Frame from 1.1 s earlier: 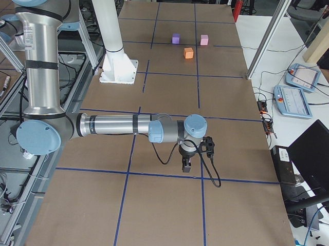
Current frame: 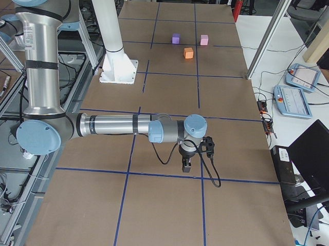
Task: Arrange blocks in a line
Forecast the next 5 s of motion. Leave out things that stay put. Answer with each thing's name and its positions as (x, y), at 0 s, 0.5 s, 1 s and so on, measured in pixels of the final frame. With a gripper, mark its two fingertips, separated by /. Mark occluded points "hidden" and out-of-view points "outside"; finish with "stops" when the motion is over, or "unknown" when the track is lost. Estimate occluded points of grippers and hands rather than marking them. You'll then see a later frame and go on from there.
orange block: (189, 53) (189, 53) (189, 53) (189, 53) (189, 53) (189, 53) (189, 53) (190, 50) (191, 47) (194, 40) (196, 34)
right gripper: outside (195, 13)/(195, 11) (192, 27)/(192, 25) (189, 43)/(189, 39) (188, 51)/(188, 47) (188, 52)/(188, 49) (189, 54)/(189, 50) (191, 52)/(191, 48) (192, 48)/(192, 45) (195, 41)/(195, 38) (197, 35)/(196, 32)

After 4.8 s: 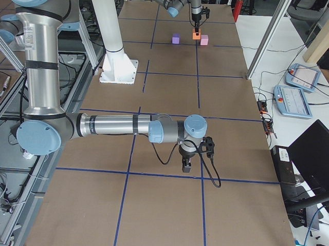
orange block: (196, 34) (195, 34) (193, 35) (192, 36) (190, 38) stops
right gripper: (197, 35)/(197, 32) (195, 35)/(195, 32) (194, 36)/(194, 33) (193, 38)/(193, 35) (192, 39)/(192, 35) (191, 39)/(191, 36) (191, 37)/(191, 34) (192, 32)/(192, 28) outside outside outside

